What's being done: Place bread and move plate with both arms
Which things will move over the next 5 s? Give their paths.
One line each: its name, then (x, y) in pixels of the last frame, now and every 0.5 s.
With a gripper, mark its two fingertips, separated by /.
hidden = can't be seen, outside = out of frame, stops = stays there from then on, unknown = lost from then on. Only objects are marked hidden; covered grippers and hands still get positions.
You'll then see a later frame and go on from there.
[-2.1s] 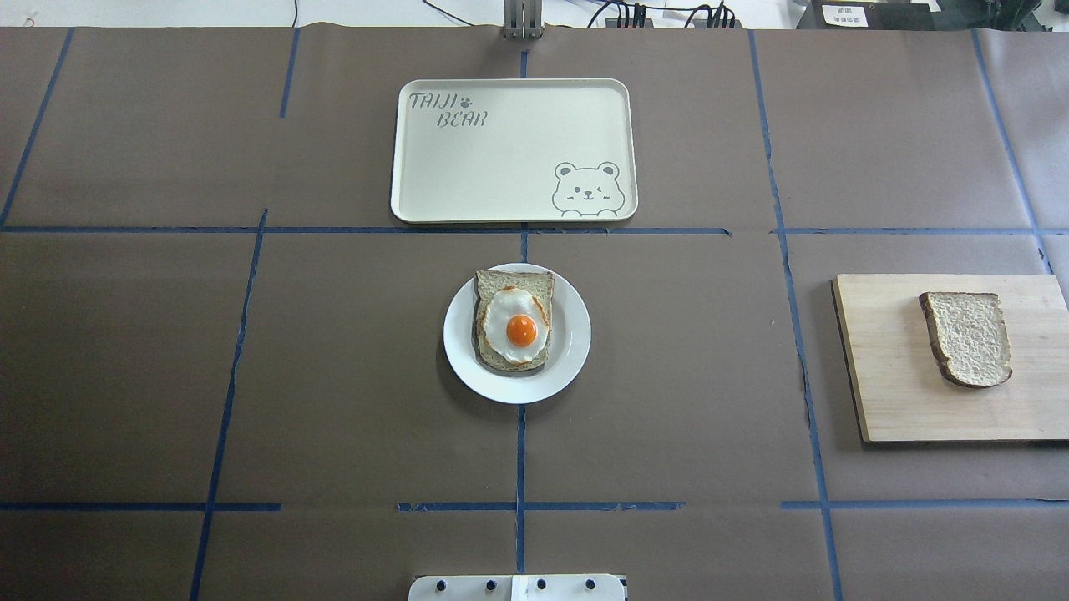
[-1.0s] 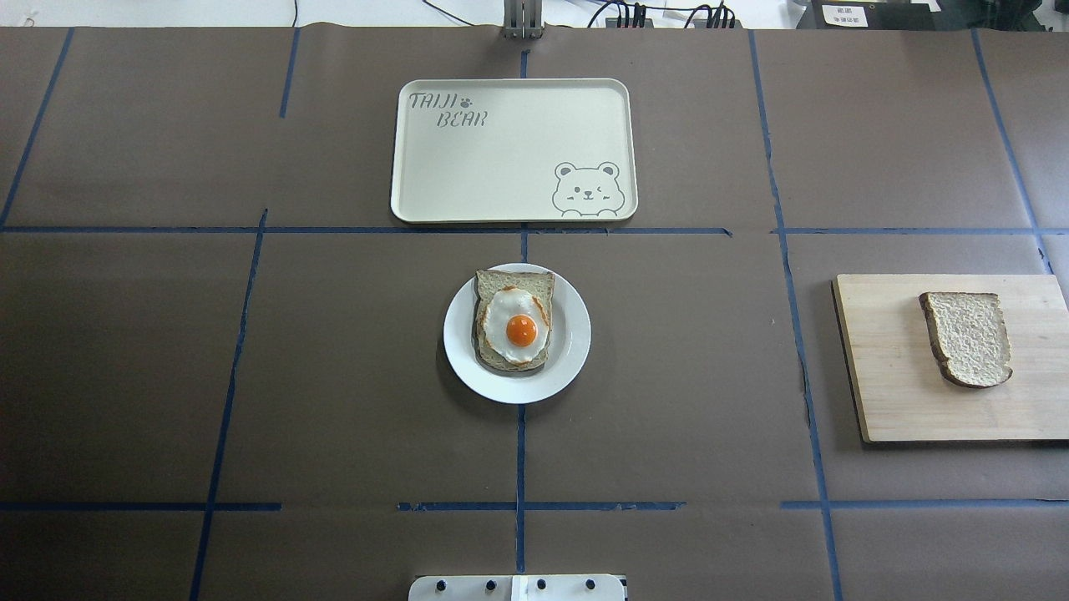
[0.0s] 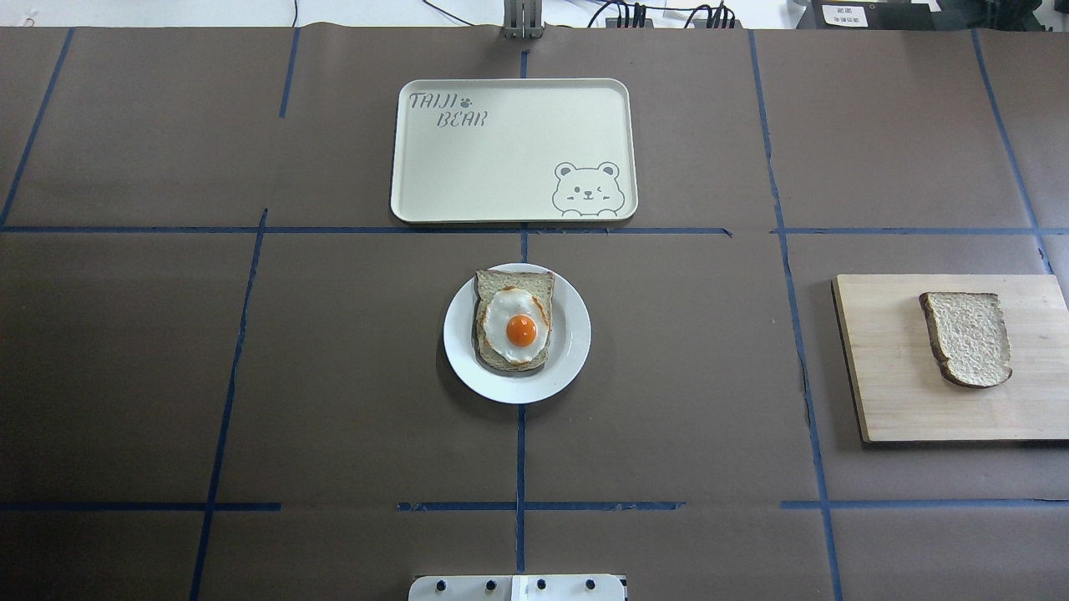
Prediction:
robot's right gripper: outside outside outside (1008, 293)/(1067, 298) (977, 309)/(1033, 311) (963, 310)/(1017, 313) (973, 318)/(1018, 322) (980, 324)/(1020, 328) (990, 327)/(1001, 328) (992, 325)/(995, 325) (988, 319)/(992, 319)

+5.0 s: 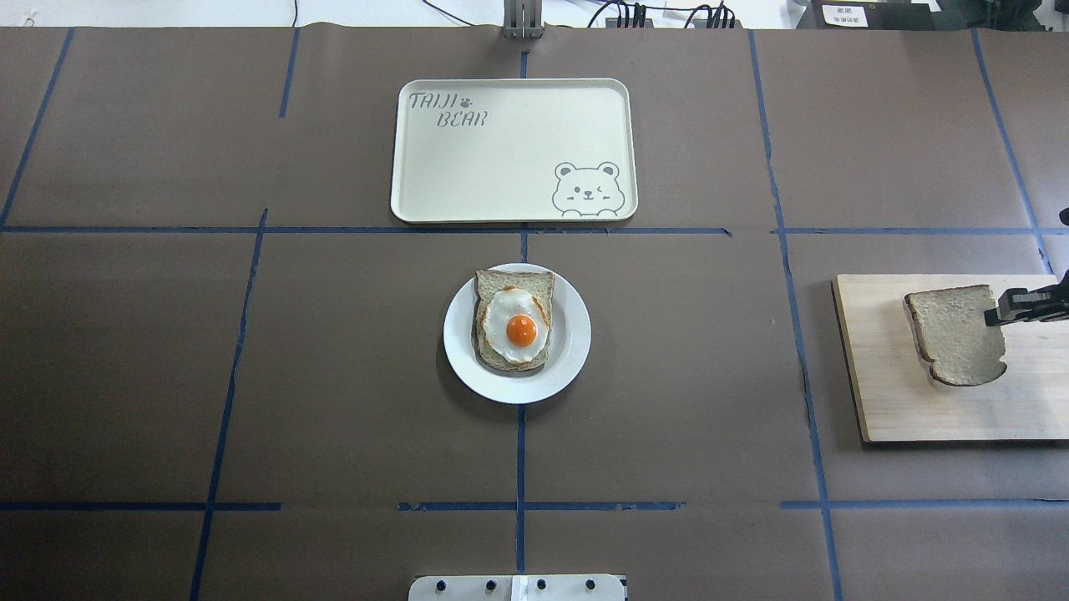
plain bread slice: (957, 334) (867, 286) (778, 238) (688, 190) (599, 256) (510, 330) stops
robot's left gripper: outside outside outside outside outside outside outside outside outside outside outside/(26, 214)
robot's right gripper: (989, 318)/(992, 319) (1010, 290)/(1012, 290) (958, 199)/(960, 200) (740, 170)/(742, 172) (572, 277)/(574, 278) (543, 321)/(545, 322) (549, 324)/(551, 324) (551, 316)/(556, 318) (551, 279)/(588, 293) (616, 216)/(676, 233) (733, 192)/(802, 187)

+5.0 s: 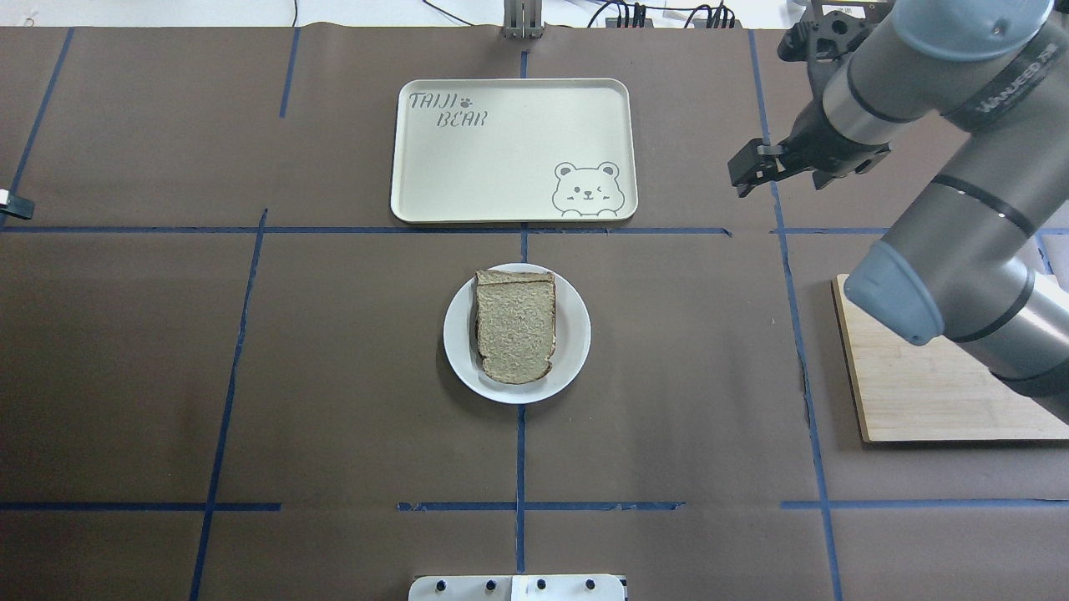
plain bread slice: (516, 331) (516, 331) (516, 331) (516, 331) (516, 331) (516, 331) (517, 331) (519, 332) (525, 323) (530, 307) (539, 283)
white round plate: (518, 332) (518, 332) (518, 332) (518, 332) (518, 332) (518, 332) (518, 332) (518, 332) (525, 326) (532, 321) (541, 301)
bread slice with egg: (513, 322) (513, 322) (513, 322) (513, 322) (513, 322) (513, 322) (513, 322) (514, 322) (520, 316) (527, 306) (534, 285)
robot's left gripper: outside/(31, 212) (122, 208)/(169, 184) (281, 257)/(322, 222) (369, 310)/(402, 274) (423, 332)/(447, 306) (436, 346)/(459, 322) (448, 348)/(471, 326) (457, 349)/(479, 327) (464, 345)/(477, 332) (478, 330)/(480, 328) (485, 308)/(486, 305)
robot's right gripper: (740, 192)/(809, 185) (905, 196)/(972, 178) (1047, 220)/outside outside outside outside outside outside stops

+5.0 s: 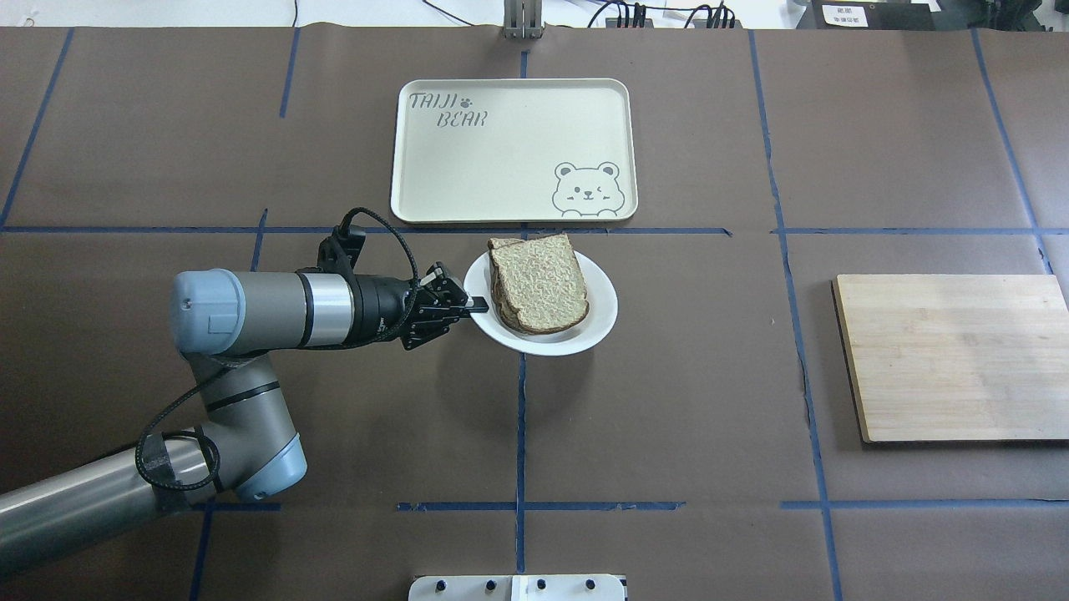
plain bread slice: (540, 282) (547, 213) (539, 141) (524, 123) (517, 127) (510, 137) stops
white round plate: (541, 300) (552, 232) (544, 156) (526, 137) (520, 141) (513, 145) stops
bread slice with egg: (534, 284) (542, 218) (534, 144) (517, 126) (512, 131) stops
robot's left gripper: (486, 306)/(487, 304) (498, 253)/(499, 250) (499, 177)/(499, 174) (489, 160)/(490, 157) (481, 164)/(487, 150) (408, 175)/(436, 134) (278, 166)/(331, 143) (62, 134)/(133, 135) outside outside outside

